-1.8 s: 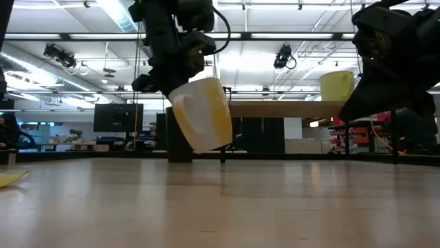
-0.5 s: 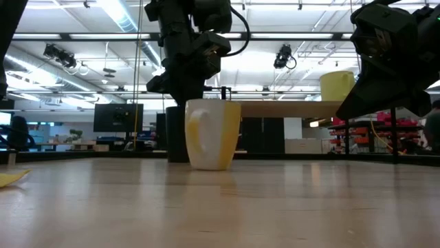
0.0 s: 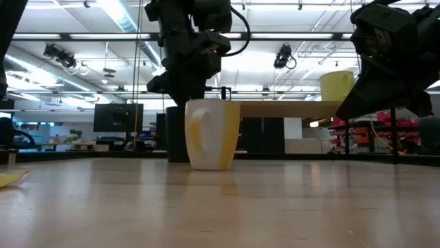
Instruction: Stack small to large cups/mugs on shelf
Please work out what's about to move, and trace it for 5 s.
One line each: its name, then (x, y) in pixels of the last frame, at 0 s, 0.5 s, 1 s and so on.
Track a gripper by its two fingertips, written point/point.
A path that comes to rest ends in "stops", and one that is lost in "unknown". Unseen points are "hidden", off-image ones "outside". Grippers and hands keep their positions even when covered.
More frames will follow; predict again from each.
yellow and white striped mug: (212, 134) (212, 134) (212, 134) (212, 134) (212, 134) (219, 134) (252, 134) (261, 134) (267, 134) (269, 134) (271, 134)
robot's left gripper: (188, 116)/(198, 110) (176, 102)/(186, 96) (141, 109)/(145, 108) (160, 103)/(161, 102) (164, 116)/(165, 115) (180, 128)/(181, 127) (219, 123)/(220, 122) (237, 119)/(238, 117) (239, 119)/(240, 118) (237, 121)/(237, 121) (236, 121)/(237, 120)
robot's right gripper: (339, 117)/(340, 118) (339, 117)/(340, 118) (342, 117)/(343, 117) (337, 116)/(337, 117) (324, 118)/(324, 118) (297, 119)/(297, 119) (292, 116)/(292, 116) (297, 120)/(297, 120) (297, 120)/(297, 120) (310, 118)/(310, 118) (325, 87)/(325, 87)

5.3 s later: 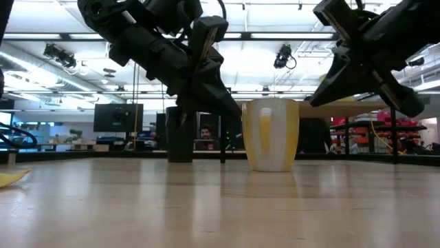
robot's left gripper: (238, 116)/(239, 115) (245, 116)/(245, 115) (268, 124)/(269, 122) (249, 123)/(249, 121) (222, 123)/(223, 122) (221, 124)/(222, 123) (222, 124)/(223, 123) (222, 124)/(224, 122) stops
robot's right gripper: (313, 104)/(313, 104) (302, 111)/(302, 111) (301, 113)/(301, 113) (321, 101)/(322, 103) (317, 92)/(324, 106) (304, 106)/(308, 115) (297, 104)/(302, 116) (291, 100)/(295, 111) (292, 99)/(296, 109) (285, 108)/(289, 119) (283, 103)/(289, 117)

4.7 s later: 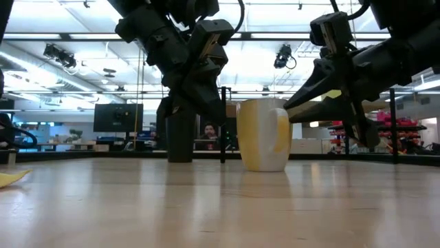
robot's left gripper: (223, 124)/(224, 123) (225, 126)/(228, 124) (232, 121)/(235, 118) (234, 119)/(236, 116) (233, 119)/(235, 117) (234, 117)/(235, 115) (236, 117)/(238, 115) (244, 131)/(245, 130) (258, 117)/(259, 115) (261, 113)/(263, 111) (256, 118)/(258, 116)
robot's right gripper: (285, 107)/(290, 120) (283, 103)/(288, 117) (273, 104)/(280, 118) (270, 110)/(277, 123) (252, 108)/(259, 121) (256, 110)/(259, 116) (265, 111)/(267, 114) (275, 118)/(275, 119) (288, 120)/(288, 120) (300, 94)/(301, 95) (315, 84)/(317, 90)

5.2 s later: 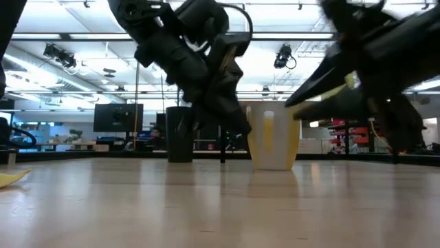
yellow and white striped mug: (273, 134) (273, 134) (274, 134) (274, 134) (274, 134) (279, 134) (285, 134) (293, 132) (313, 125) (316, 90) (307, 73)
robot's left gripper: (247, 132)/(248, 130) (253, 131)/(254, 130) (269, 127)/(270, 125) (271, 131)/(272, 129) (266, 136)/(267, 134) (264, 137)/(265, 136) (262, 138)/(263, 137) (262, 138)/(263, 137) (262, 138)/(263, 138) (261, 132)/(262, 132) (262, 131)/(263, 130)
robot's right gripper: (288, 105)/(295, 117) (278, 117)/(289, 131) (276, 119)/(287, 133) (278, 123)/(289, 135) (287, 128)/(298, 136) (288, 128)/(296, 134) (288, 129)/(294, 133) (282, 125)/(286, 127) (287, 114)/(290, 116) (293, 74)/(295, 75) (293, 37)/(294, 39)

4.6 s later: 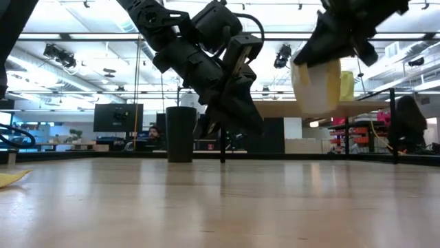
yellow and white striped mug: (316, 83) (304, 70) (293, 58) (291, 67) (289, 73) (291, 79) (293, 83) stops
robot's left gripper: (262, 131)/(263, 130) (262, 131)/(263, 130) (262, 131)/(263, 129) (262, 131)/(263, 129) (262, 131)/(263, 130) (263, 131)/(264, 129) (263, 131)/(264, 130) (262, 131)/(263, 130) (262, 131)/(263, 130) (262, 131)/(263, 130) (283, 101)/(283, 100)
robot's right gripper: (298, 66)/(299, 67) (291, 35)/(292, 36) (281, 38)/(282, 39) (283, 54)/(283, 55) (281, 64)/(282, 65) (281, 71)/(282, 72) (284, 76)/(285, 77) (285, 77)/(288, 80) (285, 77)/(288, 81) (290, 72)/(294, 76) (302, 69)/(305, 74)

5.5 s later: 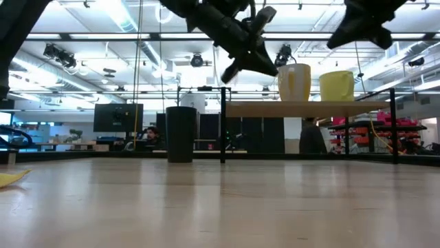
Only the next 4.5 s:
robot's left gripper: (277, 74)/(277, 74) (274, 71)/(275, 71) (283, 74)/(284, 74) (291, 73)/(292, 72) (296, 76)/(296, 75) (293, 71)/(294, 70) (265, 45)/(266, 44) (224, 54)/(224, 53) (191, 63)/(191, 63) (177, 75)/(178, 74)
robot's right gripper: (328, 47)/(329, 48) (330, 49)/(330, 49) (328, 47)/(328, 47) (326, 49)/(326, 49) (325, 49)/(325, 49) (326, 43)/(326, 43) outside outside outside outside

